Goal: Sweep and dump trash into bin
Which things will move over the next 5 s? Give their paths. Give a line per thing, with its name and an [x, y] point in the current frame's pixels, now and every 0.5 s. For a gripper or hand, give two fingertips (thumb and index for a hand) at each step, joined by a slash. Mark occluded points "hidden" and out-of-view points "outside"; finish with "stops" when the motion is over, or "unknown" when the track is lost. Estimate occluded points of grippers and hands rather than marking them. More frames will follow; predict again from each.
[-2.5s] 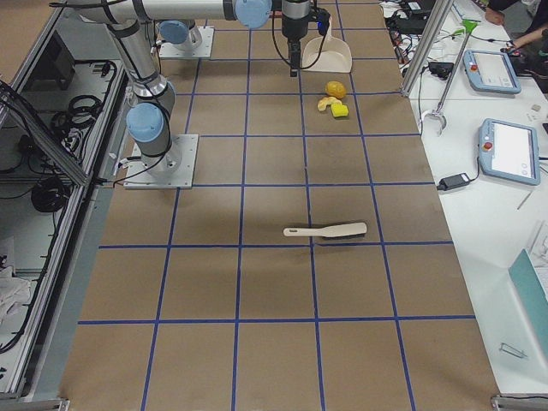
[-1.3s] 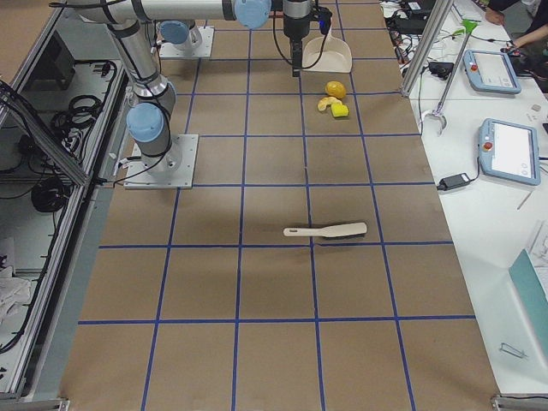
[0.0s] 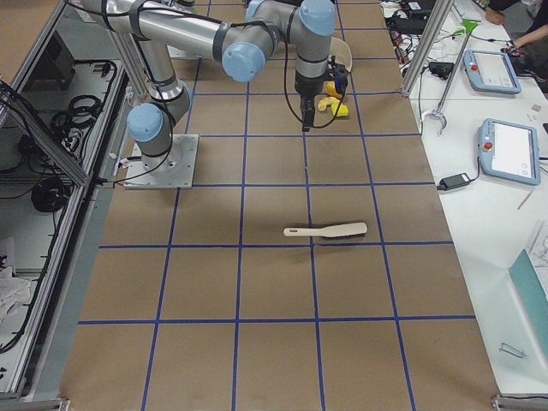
beige hand brush: [327, 231] [327, 231] [327, 231] [327, 231] [327, 231] [327, 231] [327, 232] [331, 223] [339, 206] [347, 188] [343, 168]
robot's left gripper: [327, 16]/[309, 19] [330, 25]/[312, 25] [333, 27]/[315, 27] [333, 28]/[316, 29] [333, 28]/[316, 29] [334, 28]/[319, 29] [330, 30]/[323, 30] stops
robot's right gripper: [304, 112]/[305, 133] [303, 158]/[306, 183] [303, 194]/[310, 219] [305, 216]/[312, 240] [303, 221]/[308, 245] [298, 223]/[303, 246] [294, 229]/[298, 247] [292, 237]/[293, 244] [298, 225]/[300, 232] [312, 196]/[314, 202] [313, 169]/[314, 175]

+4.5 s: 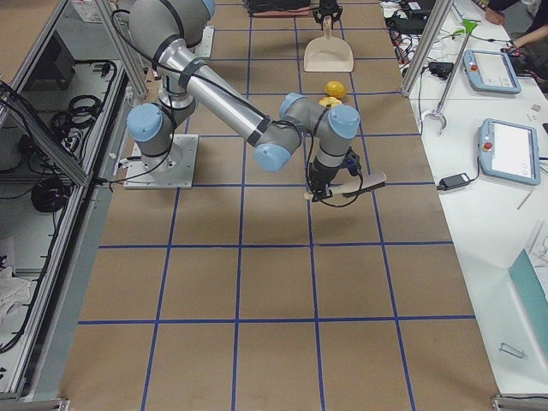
beige hand brush: [347, 187] [343, 168] [340, 148] [336, 131] [331, 124] [329, 120] [327, 117] [325, 112] [323, 105] [323, 97] [322, 88]
round orange-yellow food item: [336, 89] [336, 89] [336, 89] [336, 89] [336, 89] [336, 89] [336, 89] [336, 89] [336, 88] [338, 83] [341, 79]
yellow sponge: hidden hidden hidden [340, 110] [340, 110] [340, 110] [340, 110] [339, 108] [337, 102] [335, 93] hidden
robot's right gripper: [312, 195]/[314, 201] [313, 169]/[314, 175] [308, 144]/[308, 150] [304, 129]/[305, 134] [301, 121]/[301, 127] [298, 116]/[298, 121] [297, 112]/[296, 117] [294, 106]/[294, 111] [295, 99]/[294, 103] [294, 90]/[293, 95] [295, 78]/[294, 82]

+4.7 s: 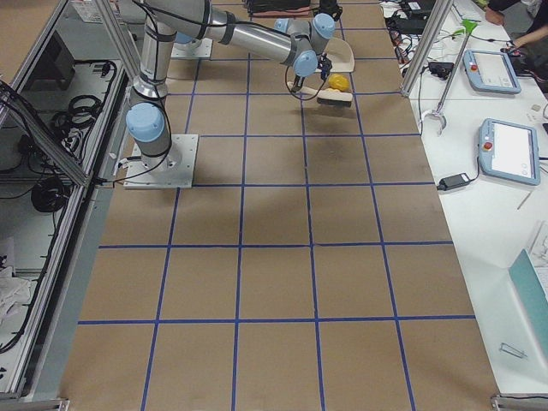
beige hand brush: [323, 94] [321, 85] [320, 76] [319, 67] [316, 60] [316, 56] [317, 56] [318, 55] [328, 56] [335, 62] [339, 71]
round orange-yellow food item: [338, 82] [343, 78] [348, 74] [352, 70] stops
yellow sponge: [334, 91] hidden hidden hidden hidden hidden hidden [319, 57] [319, 57] hidden hidden
hand on the left: [503, 17]/[503, 23] [503, 17]/[503, 23] [503, 17]/[503, 23] [503, 17]/[503, 23] [503, 17]/[503, 23] [503, 17]/[503, 23] [503, 17]/[503, 23] [503, 17]/[503, 23] [503, 17]/[503, 23] [499, 16]/[498, 23] [492, 14]/[489, 23]
robot's right gripper: [294, 87]/[293, 92] [295, 74]/[294, 79] [294, 65]/[292, 69] [292, 55]/[290, 59] [290, 46]/[288, 50] [290, 37]/[288, 41] [289, 33]/[287, 37] [288, 40]/[286, 44] [293, 49]/[292, 53] [307, 60]/[308, 65] [315, 70]/[315, 75]

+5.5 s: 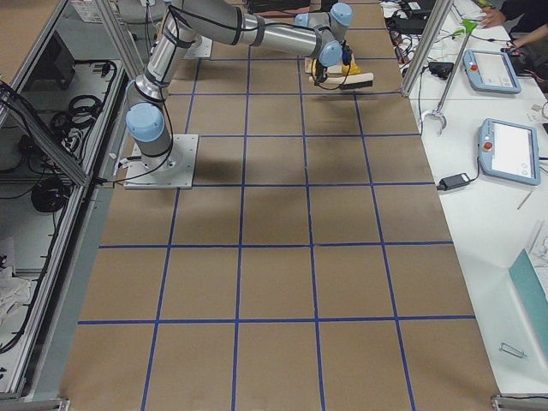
beige hand brush: [343, 80] [340, 78] [334, 73] [326, 67] [319, 61] [319, 56] [326, 62] [338, 74] [350, 86] [353, 118] [349, 154]
beige dustpan: [330, 53] [330, 53] [329, 53] [329, 54] [329, 54] [329, 53] [330, 52] [331, 51] [333, 49] [334, 38] hidden
round orange-yellow food item: [351, 70] [350, 69] [348, 66] [346, 63] [344, 59] [345, 59] [346, 58] [347, 58] [348, 57] [351, 40] hidden
hand on the left: [485, 11]/[479, 23] [483, 9]/[478, 18] outside outside outside outside outside outside [483, 9]/[477, 13] [483, 4]/[478, 8] [484, 4]/[482, 9]
robot's left gripper: [333, 31]/[326, 31] [333, 31]/[326, 31] [333, 31]/[326, 31] [333, 31]/[326, 31] [333, 31]/[326, 31] [333, 30]/[326, 31] [333, 29]/[326, 30] [333, 30]/[327, 30] [334, 30]/[328, 30] [338, 26]/[331, 28] [333, 16]/[326, 17]
robot's right gripper: [316, 81]/[316, 85] [314, 81]/[315, 85] [305, 72]/[305, 76] [300, 66]/[300, 70] [292, 58]/[291, 62] [290, 50]/[289, 54] [294, 43]/[293, 47] [303, 52]/[303, 57] [316, 79]/[316, 84] [319, 117]/[320, 122] [312, 159]/[313, 165]

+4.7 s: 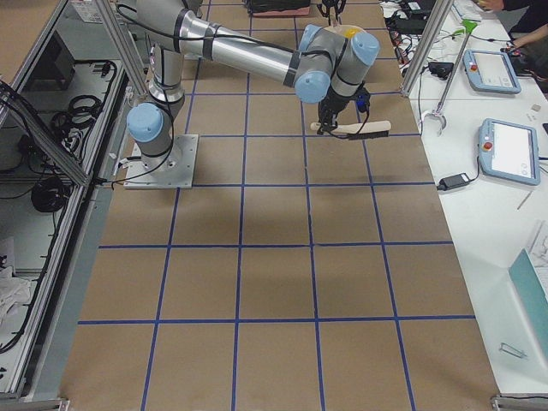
beige hand brush: [354, 129] [347, 165] [339, 201] [335, 225] [335, 235] stops
hand on the left: [483, 2]/[479, 6] [484, 5]/[484, 11] [486, 8]/[489, 16] [492, 14]/[495, 22] [503, 22]/[503, 29] stops
robot's left gripper: [337, 24]/[331, 26] [329, 9]/[322, 10] outside outside outside outside outside outside outside outside outside
robot's right gripper: [318, 129]/[319, 134] [309, 173]/[309, 180] [299, 208]/[300, 215] [299, 226]/[300, 232] [298, 236]/[299, 243] [298, 237]/[299, 243] [300, 234]/[300, 241] [299, 234]/[300, 241] [298, 234]/[299, 241] [298, 234]/[299, 241] [298, 230]/[300, 244]

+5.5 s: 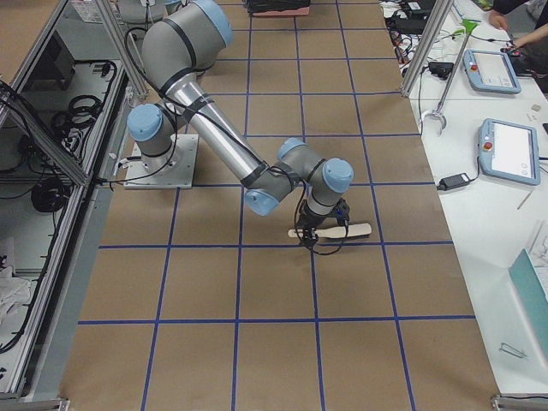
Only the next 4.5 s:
beige dustpan: hidden hidden hidden [325, 24] [326, 33] [327, 43] [327, 50] stops
hand on the left: [504, 22]/[503, 29] [504, 22]/[503, 29] [504, 22]/[503, 29] [504, 22]/[503, 29] [504, 22]/[503, 29] [504, 22]/[503, 29] [506, 21]/[504, 27] [509, 16]/[507, 23] [513, 11]/[509, 18] [515, 8]/[511, 15]
robot's left gripper: outside outside outside outside [331, 18]/[325, 18] [333, 25]/[327, 25] stops
robot's right gripper: [299, 227]/[301, 245] [299, 216]/[301, 237] [306, 177]/[307, 200] [313, 123]/[315, 143] [307, 87]/[309, 105] [301, 69]/[303, 86] stops

